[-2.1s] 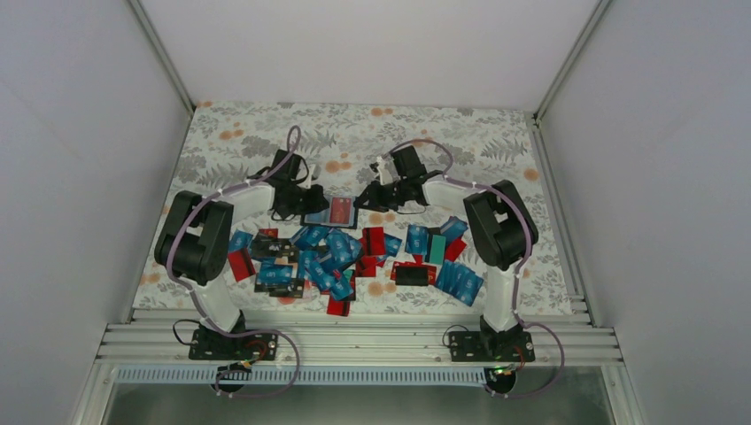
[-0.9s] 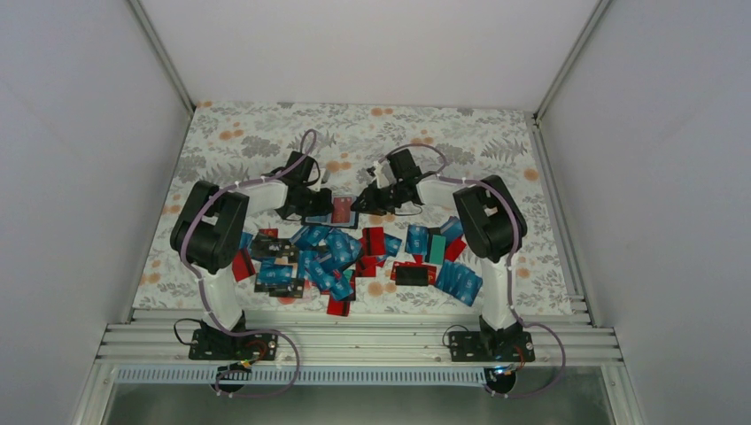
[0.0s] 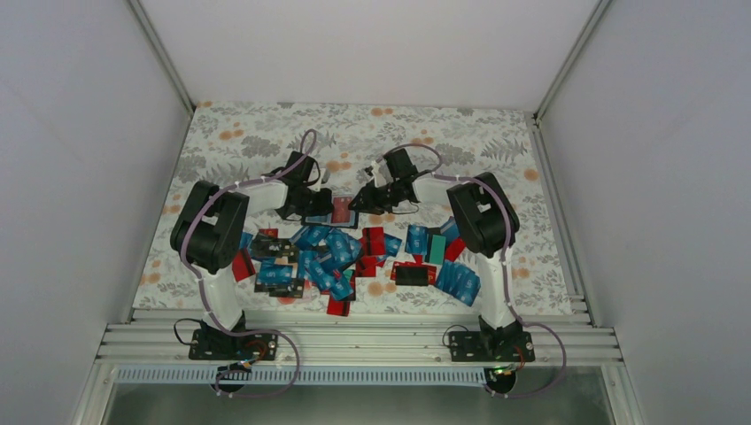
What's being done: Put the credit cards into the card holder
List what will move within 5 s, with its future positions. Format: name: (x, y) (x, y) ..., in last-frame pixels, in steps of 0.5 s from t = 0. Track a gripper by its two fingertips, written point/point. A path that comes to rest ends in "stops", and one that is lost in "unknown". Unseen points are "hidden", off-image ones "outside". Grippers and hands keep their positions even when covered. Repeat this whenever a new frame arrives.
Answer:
robot's left gripper: (333, 210)/(333, 210) (333, 209)/(333, 209) (333, 209)/(333, 209) (333, 209)/(333, 209) (333, 209)/(333, 209) (326, 201)/(327, 201) (308, 198)/(308, 198) (287, 204)/(287, 204) (289, 207)/(290, 207) (295, 218)/(297, 218) (299, 222)/(302, 222)
robot's right gripper: (349, 208)/(354, 210) (347, 205)/(352, 207) (346, 205)/(352, 207) (345, 205)/(351, 207) (341, 203)/(347, 204) (337, 201)/(344, 201) (330, 199)/(337, 200) (295, 210)/(302, 211) (302, 204)/(310, 204) (314, 203)/(323, 203) (316, 213)/(323, 213)

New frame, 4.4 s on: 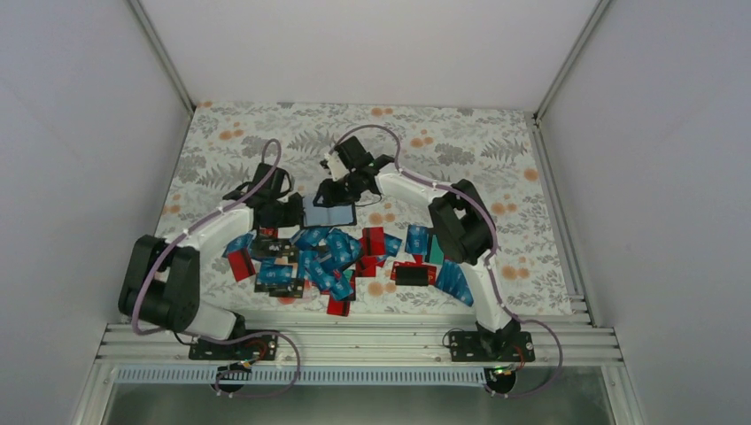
robot's left gripper: (296, 216)/(297, 216) (299, 222)/(302, 222) (298, 214)/(301, 214) (288, 200)/(290, 200) (288, 207)/(295, 205) (292, 222)/(302, 220) (302, 218)/(312, 216) (305, 220)/(317, 219) (329, 237)/(333, 237) stops
robot's right gripper: (315, 204)/(323, 203) (316, 213)/(322, 212) (317, 214)/(323, 213) (317, 215)/(323, 213) (321, 212)/(328, 211) (347, 202)/(356, 201) (363, 211)/(372, 210) (367, 233)/(378, 234) (354, 250)/(365, 252) (353, 255)/(364, 257) (348, 263)/(360, 266)

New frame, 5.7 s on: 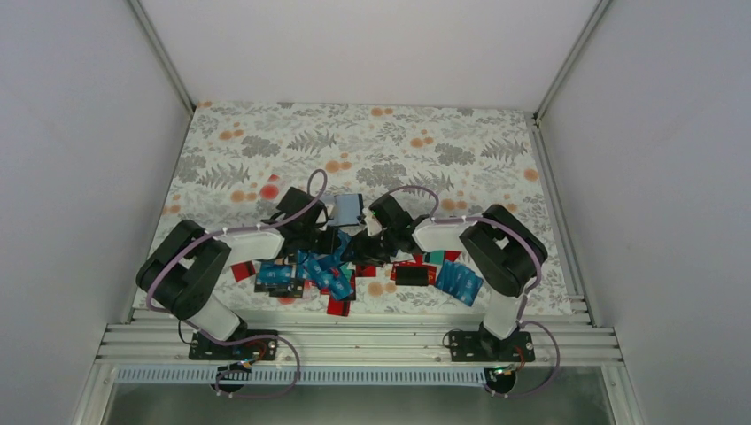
blue credit card: (341, 247) (341, 243) (341, 246) (342, 246) (344, 244) (346, 245) (348, 245) (353, 236) (353, 222) (345, 212) (336, 209)
robot's left gripper: (339, 243)/(340, 243) (344, 253)/(345, 253) (343, 233)/(346, 233) (333, 245)/(336, 245) (328, 249)/(336, 249) (336, 250)/(343, 251) (338, 253)/(345, 253) (326, 220)/(337, 220) (319, 209)/(329, 208) (309, 210)/(318, 209) (298, 206)/(307, 205)
robot's right gripper: (341, 259)/(352, 262) (343, 258)/(353, 261) (342, 257)/(352, 260) (342, 257)/(352, 260) (343, 257)/(352, 260) (343, 257)/(352, 259) (349, 258)/(350, 258) (358, 250)/(359, 251) (356, 230)/(357, 230) (344, 224)/(345, 224) (337, 219)/(338, 219)

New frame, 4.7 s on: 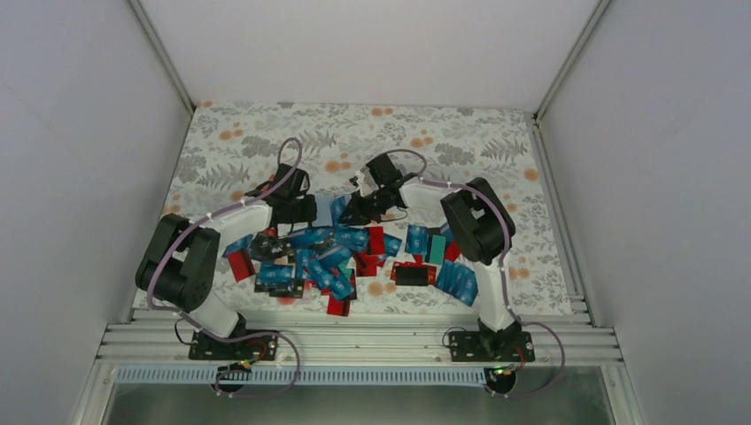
robot's right gripper: (340, 221)/(341, 221) (335, 218)/(336, 219) (332, 216)/(333, 217) (330, 216)/(331, 217) (329, 216)/(330, 217) (326, 216)/(330, 218) (325, 215)/(337, 219) (324, 216)/(342, 218) (327, 221)/(352, 218) (330, 206)/(349, 203) (328, 207)/(345, 204)

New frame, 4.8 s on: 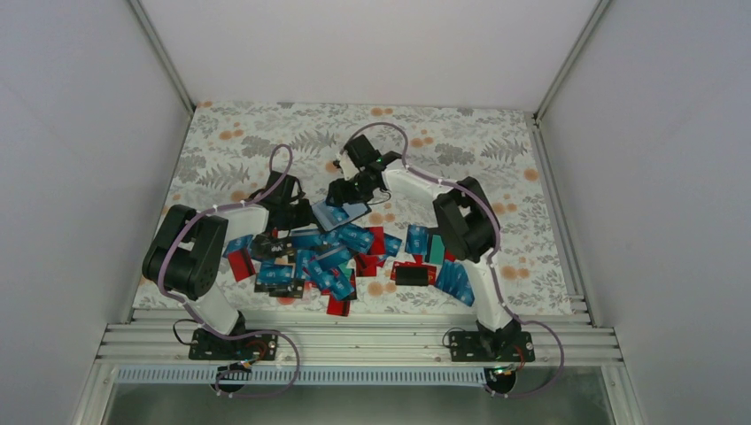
robot's left gripper: (308, 216)/(311, 216) (308, 216)/(311, 216) (308, 216)/(311, 216) (306, 216)/(309, 216) (295, 216)/(304, 215) (317, 226)/(331, 228) (325, 247)/(341, 251) (341, 241)/(346, 242) (343, 240)/(345, 240) stops
robot's right gripper: (328, 203)/(345, 200) (326, 207)/(343, 204) (319, 213)/(336, 210) (314, 206)/(332, 203) (325, 204)/(346, 199) (368, 224)/(392, 222) (365, 245)/(385, 247) (359, 230)/(377, 232) stops

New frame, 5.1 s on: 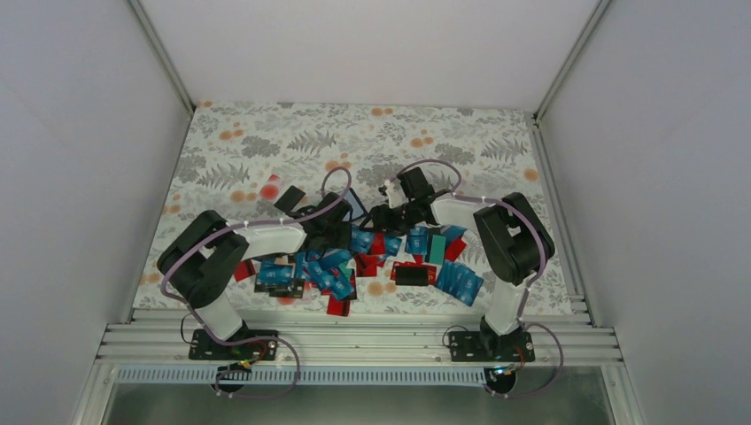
blue credit card: (358, 239) (357, 241) (356, 241) (356, 241) (356, 241) (359, 246) (359, 246) (362, 234) (368, 213) (370, 202) (370, 200)
robot's left gripper: (343, 235)/(344, 236) (344, 235)/(344, 235) (344, 235)/(344, 235) (340, 239)/(342, 239) (340, 251)/(343, 251) (347, 247)/(350, 246) (348, 246)/(351, 246) (340, 242)/(346, 241) (345, 220)/(356, 221) (365, 219)/(373, 222) (370, 224)/(371, 224)
robot's right gripper: (360, 229)/(374, 231) (358, 233)/(371, 238) (355, 233)/(366, 239) (360, 241)/(373, 245) (352, 223)/(366, 224) (349, 241)/(363, 242) (352, 242)/(360, 243) (361, 237)/(362, 237) (371, 206)/(372, 206) (372, 198)/(372, 198) (373, 196)/(373, 196)

